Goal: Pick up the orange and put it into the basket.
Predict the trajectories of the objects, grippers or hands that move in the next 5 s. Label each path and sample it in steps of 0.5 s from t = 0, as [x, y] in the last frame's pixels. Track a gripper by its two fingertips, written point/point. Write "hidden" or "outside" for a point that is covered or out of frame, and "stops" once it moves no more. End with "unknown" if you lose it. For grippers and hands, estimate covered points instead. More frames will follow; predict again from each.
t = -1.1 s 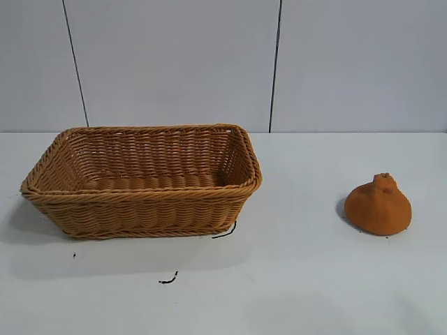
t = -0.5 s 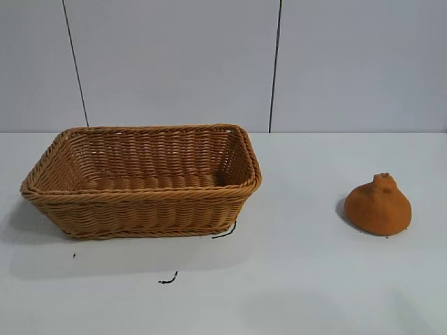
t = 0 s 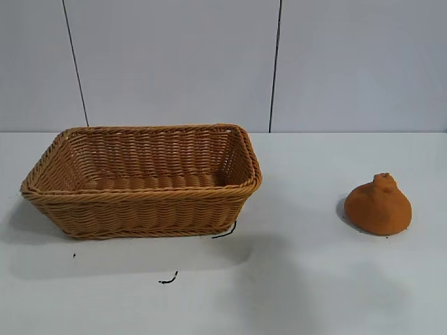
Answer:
orange with knobby top: [378, 207] [378, 207] [378, 207] [379, 200] [381, 128] [335, 65] [231, 79] [161, 121] [163, 155] [165, 183] [165, 183]
black robot gripper: outside [378, 143]/[442, 148] [355, 188]/[416, 193] [372, 206]/[405, 198] [379, 133]/[405, 119] [332, 69]/[360, 54] [229, 85]/[254, 69] [164, 111]/[194, 99] [175, 106]/[222, 98] [199, 104]/[260, 100] [281, 120]/[339, 117]

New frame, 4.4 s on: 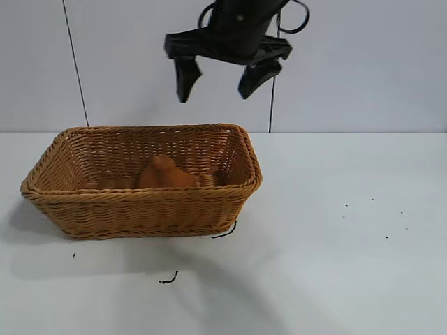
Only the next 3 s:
black robot gripper: [183, 101]/[244, 97] [265, 116]/[323, 114] [346, 132]/[403, 131] [392, 140]/[446, 140] outside outside outside

